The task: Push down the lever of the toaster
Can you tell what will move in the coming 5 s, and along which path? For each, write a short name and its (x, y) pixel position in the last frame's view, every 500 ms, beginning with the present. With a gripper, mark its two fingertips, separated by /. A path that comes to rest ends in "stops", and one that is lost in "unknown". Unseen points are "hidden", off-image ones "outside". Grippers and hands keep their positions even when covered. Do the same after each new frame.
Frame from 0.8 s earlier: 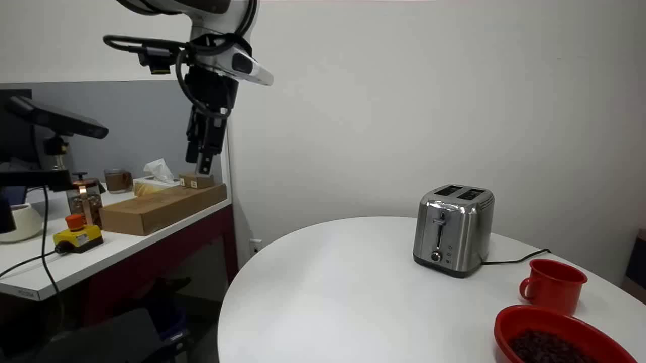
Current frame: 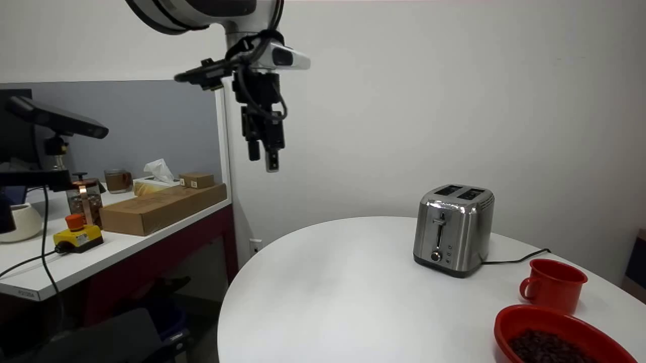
toaster lever: (439, 222) (439, 222) (439, 222) (439, 222) (439, 222) (439, 222) (439, 222) (439, 222) (438, 225) (438, 230) (436, 242)
gripper: (272, 172)/(256, 161) (365, 170)/(344, 162) (410, 166)/(387, 159) (427, 171)/(413, 167) (431, 181)/(430, 180) (430, 192)/(430, 192) (432, 201)/(432, 200) (440, 207)/(439, 206) (439, 215)/(438, 215) (439, 224)/(439, 224) (438, 239)/(438, 239)

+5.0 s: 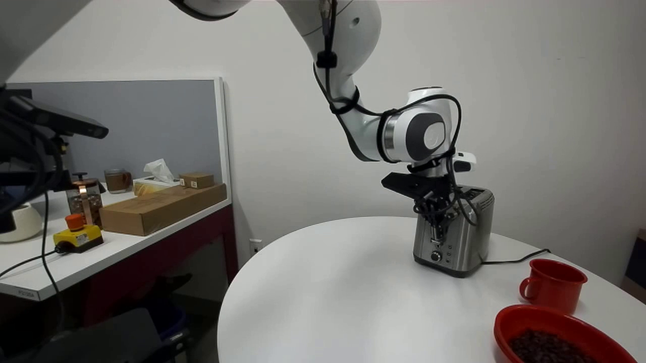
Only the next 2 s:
gripper: (438, 239)/(438, 239) (437, 244)/(437, 244) (438, 245)/(433, 242) (437, 234)/(420, 221) (429, 215)/(408, 199)

